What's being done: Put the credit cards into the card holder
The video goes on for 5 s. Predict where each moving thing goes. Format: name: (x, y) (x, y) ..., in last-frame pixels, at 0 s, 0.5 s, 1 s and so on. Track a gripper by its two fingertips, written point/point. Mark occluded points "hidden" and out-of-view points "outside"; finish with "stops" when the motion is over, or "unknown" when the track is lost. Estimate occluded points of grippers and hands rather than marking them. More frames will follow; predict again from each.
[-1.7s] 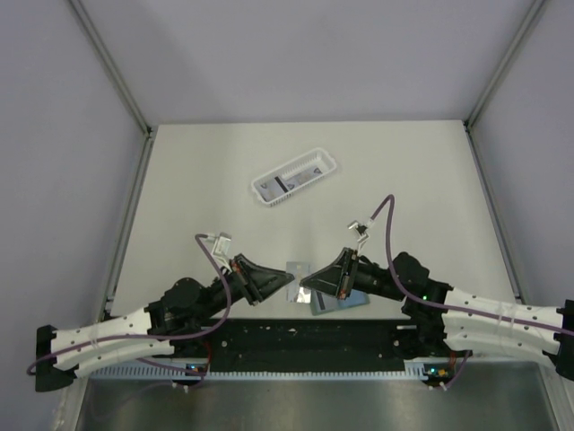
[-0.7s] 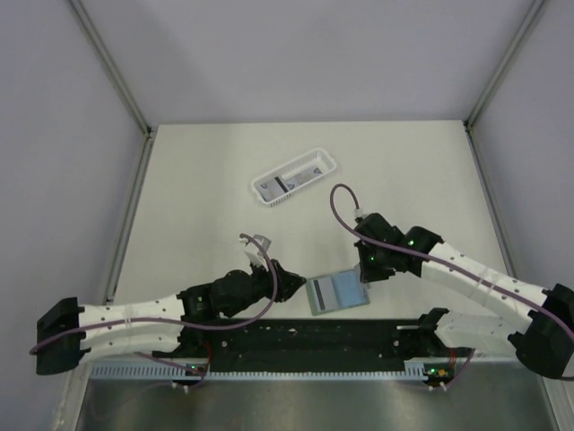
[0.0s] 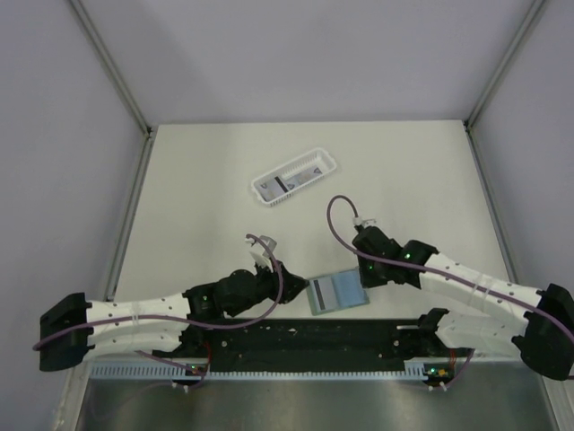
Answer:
silver credit card: hidden hidden hidden hidden hidden hidden hidden (361, 278) (355, 295) (354, 299) (348, 298)
robot's left gripper: (302, 279)/(308, 281) (302, 279)/(308, 281) (302, 280)/(307, 282) (328, 278)/(328, 278) (346, 285)/(346, 285) (358, 287)/(358, 287) (339, 294)/(339, 294) (329, 296)/(329, 296) stops
robot's right gripper: (362, 280)/(362, 280) (357, 281)/(359, 280) (360, 280)/(360, 280) (364, 283)/(364, 283) (366, 284)/(366, 284) (365, 284)/(365, 284) (365, 285)/(365, 285) (363, 277)/(363, 277) (351, 297)/(351, 297) stops

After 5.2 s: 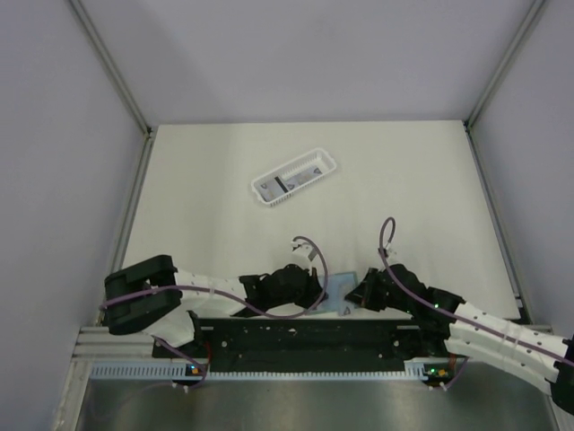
silver credit card: (346, 297) (338, 294) (336, 289) (339, 289) (339, 290) (338, 291) (337, 291) (335, 290) (335, 288) (330, 285) (335, 290)
robot's left gripper: (326, 295)/(326, 295) (322, 280)/(322, 280) (303, 283)/(303, 283) (300, 292)/(300, 292) (301, 295)/(301, 295) stops
robot's right gripper: (346, 297)/(346, 297) (337, 293)/(337, 293) (332, 289)/(332, 289) (339, 286)/(339, 286) (338, 287)/(338, 287) (338, 289)/(338, 289) (336, 289)/(336, 289) (334, 287)/(334, 287) (335, 285)/(335, 285) (329, 282)/(329, 282) (334, 289)/(334, 289)

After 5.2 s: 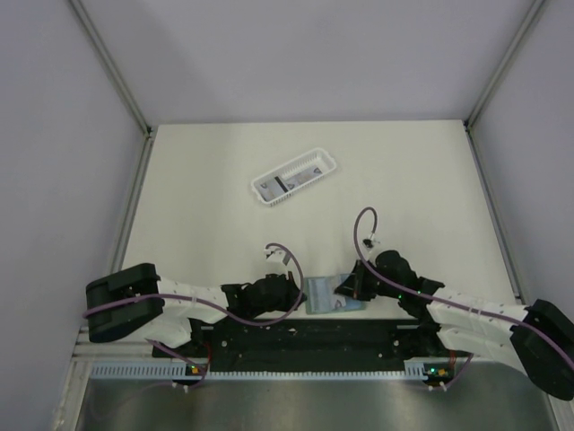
silver credit card: (337, 293) (334, 293) (330, 293) (325, 294) (322, 294) (322, 293) (321, 294) (321, 294) (324, 290) stops
robot's left gripper: (305, 296)/(305, 296) (305, 296)/(305, 296) (305, 296)/(305, 296) (305, 296)/(305, 296) (305, 296)/(305, 296) (304, 297)/(304, 297) (304, 297)/(304, 297) (304, 298)/(304, 298) (305, 298)/(305, 298) (307, 286)/(307, 286) (279, 284)/(279, 284)
robot's right gripper: (336, 291)/(336, 291) (334, 291)/(334, 291) (329, 291)/(329, 291) (321, 293)/(326, 293) (315, 291)/(322, 292) (327, 289)/(339, 288) (350, 278)/(363, 276) (357, 279)/(373, 276) (364, 272)/(364, 272) (328, 281)/(328, 281) (308, 298)/(309, 298)

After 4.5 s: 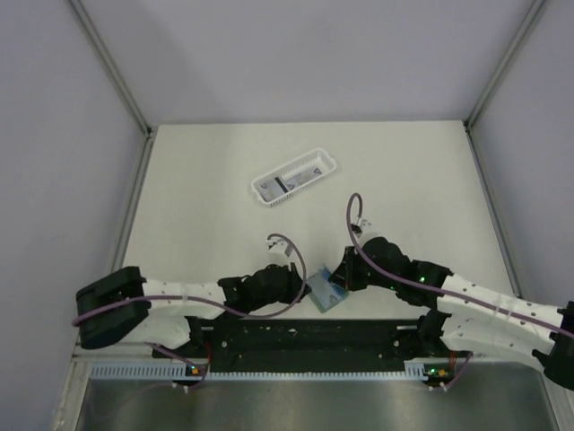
green card holder with blue sleeves: (326, 287) (326, 288) (326, 289) (325, 288) (323, 287) (322, 288) (321, 289) (331, 276) (348, 251) hidden hidden
robot's left gripper: (309, 287)/(309, 287) (280, 284)/(280, 284) (278, 286)/(278, 286) (289, 278)/(289, 278) (314, 283)/(314, 283) (315, 292)/(315, 292) (314, 294)/(314, 294) (311, 297)/(311, 297) (300, 285)/(303, 285) (284, 274)/(288, 274) (283, 275)/(286, 276)
robot's right gripper: (331, 278)/(331, 278) (309, 296)/(309, 296) (302, 288)/(312, 285) (331, 291)/(331, 291) (327, 294)/(327, 294) (330, 292)/(340, 290) (337, 295)/(352, 292) (334, 297)/(335, 296) (348, 263)/(348, 263) (368, 260)/(368, 260) (351, 277)/(351, 277)

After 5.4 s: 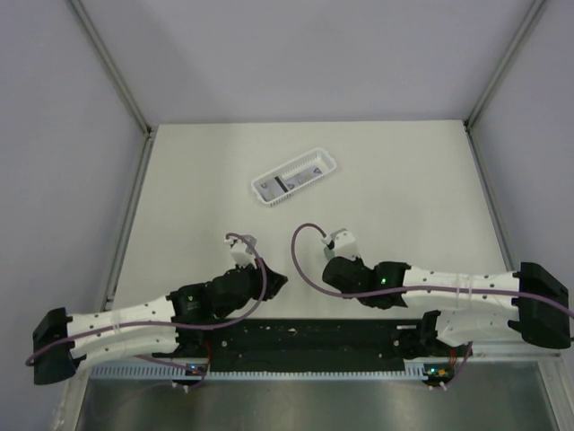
green card holder with blue sleeves: (335, 266) (316, 279) (316, 279) (317, 280) (317, 281) (317, 282) (317, 283) (317, 284) (316, 285) stops
robot's left gripper: (282, 277)/(286, 277) (281, 279)/(285, 279) (291, 279)/(293, 279) (313, 275)/(313, 275) (312, 283)/(312, 283) (312, 284)/(312, 284) (312, 284)/(312, 284) (313, 286)/(313, 286) (313, 287)/(313, 287) (303, 287)/(303, 287) (297, 287)/(298, 287)
robot's right gripper: (343, 280)/(345, 279) (324, 293)/(336, 285) (349, 266)/(357, 265) (354, 270)/(360, 270) (344, 276)/(348, 276) (339, 276)/(343, 277) (328, 274)/(330, 274) (321, 273)/(323, 273) (318, 274)/(318, 274) stops

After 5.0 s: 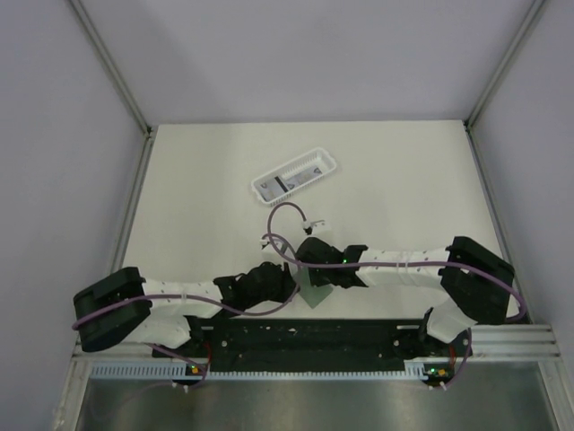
green card holder with blue sleeves: (312, 286) (322, 290) (323, 291) (325, 292) (326, 292) (326, 292) (324, 291) (317, 287) stops
robot's left gripper: (297, 287)/(298, 287) (307, 284)/(309, 285) (309, 287)/(310, 287) (312, 285)/(313, 285) (315, 289)/(315, 289) (317, 291)/(317, 291) (317, 291)/(317, 291) (317, 291)/(317, 291) (309, 288)/(309, 288) stops
robot's right gripper: (315, 277)/(315, 277) (326, 285)/(330, 285) (333, 289)/(339, 288) (330, 285)/(335, 284) (333, 280)/(338, 279) (331, 286)/(335, 285) (332, 289)/(335, 288) (325, 285)/(327, 285) (326, 286)/(327, 286) (327, 281)/(331, 280) (321, 281)/(326, 280)

